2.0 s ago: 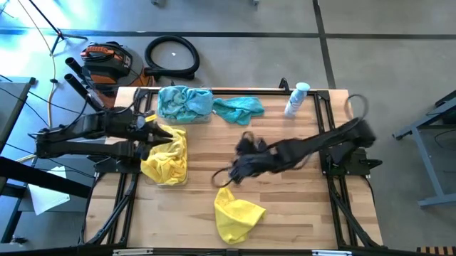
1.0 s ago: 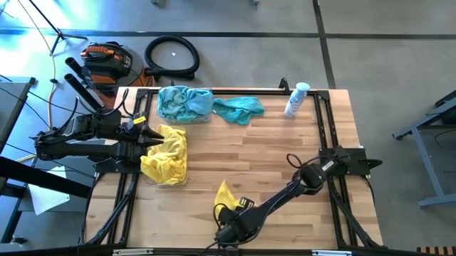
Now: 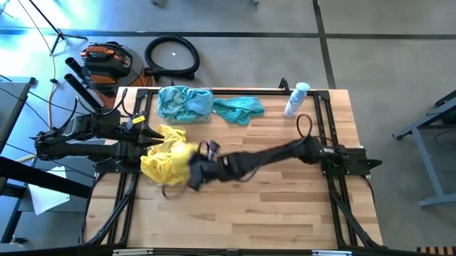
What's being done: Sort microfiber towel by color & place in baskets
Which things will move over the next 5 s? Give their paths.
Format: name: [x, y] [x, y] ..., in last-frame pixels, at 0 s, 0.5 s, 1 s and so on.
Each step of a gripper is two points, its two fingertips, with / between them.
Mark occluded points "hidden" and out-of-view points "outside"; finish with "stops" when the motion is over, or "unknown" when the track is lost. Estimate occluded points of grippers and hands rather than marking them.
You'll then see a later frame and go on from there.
yellow microfiber towel: [183, 159] [169, 152] [168, 153] stops
robot's left gripper: [165, 138]/[164, 142] [166, 136]/[165, 140] [167, 137]/[166, 141] [170, 142]/[170, 145] [168, 155]/[168, 155] [180, 155]/[180, 155] [175, 148]/[175, 148] [171, 141]/[171, 141] [163, 153]/[167, 156] [164, 145]/[170, 149] [165, 154]/[171, 158]
robot's right gripper: [193, 163]/[193, 163] [171, 148]/[171, 148] [166, 155]/[168, 150] [191, 150]/[196, 142] [242, 157]/[246, 148] [256, 171]/[261, 166] [268, 165]/[273, 160] [269, 162]/[273, 156] [269, 157]/[274, 151] stops

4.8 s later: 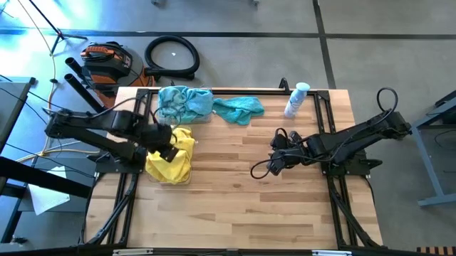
teal microfiber towel: [238, 110] [238, 110] [238, 110] [238, 110] [238, 110] [238, 110] [238, 110] [238, 110] [237, 110] [219, 90] [197, 77]
robot's left gripper: [166, 149]/[172, 153] [167, 163]/[173, 166] [167, 164]/[173, 166] [169, 150]/[176, 152] [173, 148]/[179, 151] [175, 143]/[181, 146] [173, 130]/[178, 135] [171, 122]/[175, 127] [167, 113]/[172, 119] [166, 107]/[170, 113] [161, 103]/[165, 109]
robot's right gripper: [269, 154]/[274, 148] [269, 154]/[273, 148] [269, 154]/[274, 148] [269, 154]/[274, 148] [268, 152]/[273, 147] [263, 145]/[268, 140] [237, 131]/[242, 126] [233, 114]/[241, 107] [237, 119]/[246, 115] [242, 107]/[243, 106] [205, 76]/[205, 76]

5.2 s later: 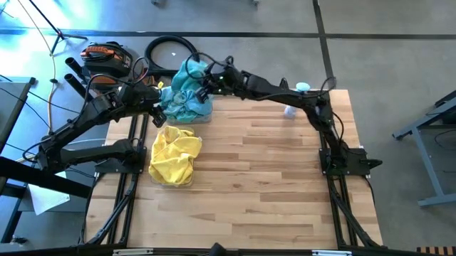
teal microfiber towel: [190, 81] [185, 100] [187, 101] [187, 102] [186, 104] stops
robot's left gripper: [161, 101]/[166, 107] [162, 100]/[167, 106] [168, 99]/[173, 104] [182, 108]/[188, 110] [188, 121]/[194, 122] [181, 109]/[188, 109] [188, 95]/[194, 95] [187, 108]/[193, 109] [186, 108]/[192, 108] [181, 95]/[187, 96] [188, 104]/[188, 104]
robot's right gripper: [200, 81]/[200, 81] [191, 104]/[193, 102] [192, 100]/[198, 94] [216, 95]/[223, 88] [236, 92]/[243, 83] [243, 96]/[249, 87] [243, 96]/[249, 87] [240, 94]/[247, 86] [241, 92]/[248, 84] [242, 90]/[250, 82] [229, 113]/[230, 112]

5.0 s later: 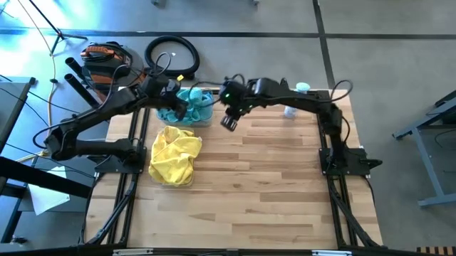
robot's left gripper: [188, 104]/[188, 104] [181, 114]/[181, 114] [190, 141]/[190, 141] [181, 147]/[181, 147] [180, 151]/[180, 151] stops
robot's right gripper: [229, 113]/[230, 112] [225, 134]/[225, 134] [245, 151]/[245, 151] [258, 144]/[258, 144] [263, 146]/[263, 146] [269, 150]/[269, 150] [275, 163]/[275, 163] [283, 159]/[283, 159] [286, 152]/[286, 152] stops

